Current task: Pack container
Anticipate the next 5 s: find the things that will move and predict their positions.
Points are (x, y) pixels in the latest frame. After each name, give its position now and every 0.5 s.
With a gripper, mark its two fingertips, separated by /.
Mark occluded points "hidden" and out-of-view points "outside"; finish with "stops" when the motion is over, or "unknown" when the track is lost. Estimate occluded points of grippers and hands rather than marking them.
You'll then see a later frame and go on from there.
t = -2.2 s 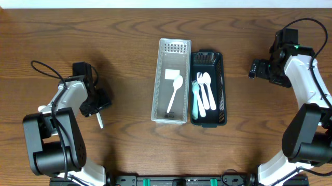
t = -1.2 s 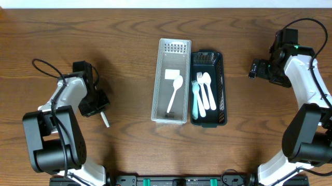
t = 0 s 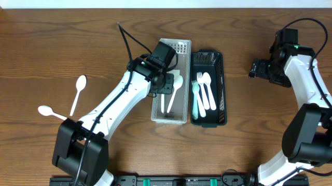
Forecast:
white plastic spoon: (78, 93) hidden (78, 93) (78, 93) (78, 93) (79, 93) (91, 79) (140, 77) (171, 89) (176, 98) (178, 100)
robot's left gripper: (157, 86)/(169, 87) (111, 70)/(136, 68) (51, 87)/(77, 80) (65, 91)/(88, 88) (69, 92)/(89, 90) (79, 93)/(80, 93) (85, 91)/(85, 91) (148, 66)/(148, 67) (173, 90)/(173, 90) (124, 74)/(152, 73) (44, 103)/(58, 78)

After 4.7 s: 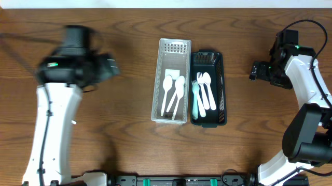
white plastic spoon: (54, 114) (54, 114) (54, 114) (54, 114) (54, 114) (57, 110) (83, 82) (145, 75) (165, 92) (171, 98) (172, 99)
robot's left gripper: (80, 79)/(107, 67) (38, 113)/(48, 88) (50, 119)/(61, 98) (54, 120)/(66, 100) (57, 116)/(63, 107) (60, 112)/(60, 111) (78, 91)/(78, 90) (149, 71)/(150, 72) (164, 83)/(178, 89) (128, 51)/(155, 56) (61, 31)/(91, 24)
robot's right gripper: (254, 77)/(278, 84) (254, 79)/(278, 85) (254, 80)/(278, 86) (254, 80)/(278, 86) (254, 80)/(278, 87) (254, 80)/(278, 86) (254, 80)/(278, 87) (254, 80)/(278, 86) (254, 80)/(278, 86) (251, 53)/(276, 57) (252, 28)/(280, 29)

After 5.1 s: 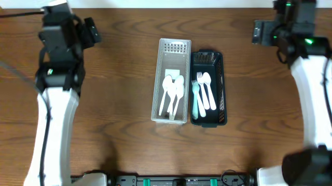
robot's left gripper: (54, 28)/(85, 20) (72, 95)/(103, 89) (67, 106)/(100, 101) (67, 106)/(100, 101) (67, 106)/(100, 101) (67, 106)/(100, 101) (68, 106)/(100, 101) (68, 106)/(100, 101) (68, 106)/(100, 101) (70, 123)/(100, 117) (84, 107)/(111, 103)
robot's right gripper: (258, 26)/(289, 27) (261, 82)/(295, 83) (259, 122)/(291, 124) (257, 129)/(288, 131) (258, 128)/(290, 130) (258, 104)/(291, 104) (244, 103)/(272, 103) stops

